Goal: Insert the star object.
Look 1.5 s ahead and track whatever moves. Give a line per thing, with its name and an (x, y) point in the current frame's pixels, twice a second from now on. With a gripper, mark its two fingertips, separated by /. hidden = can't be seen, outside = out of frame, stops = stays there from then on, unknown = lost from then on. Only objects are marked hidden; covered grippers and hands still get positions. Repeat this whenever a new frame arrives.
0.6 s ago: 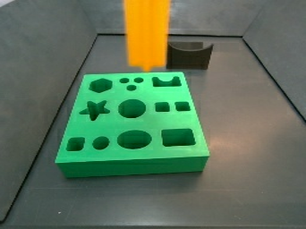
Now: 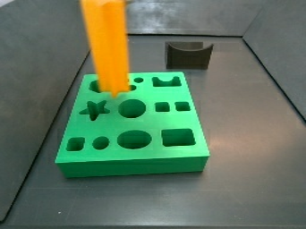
orange star peg: (109, 47) (94, 63) (82, 70) (83, 82)
robot gripper: outside (70, 22)/(105, 22) (56, 28)/(91, 29) (60, 43)/(93, 44)

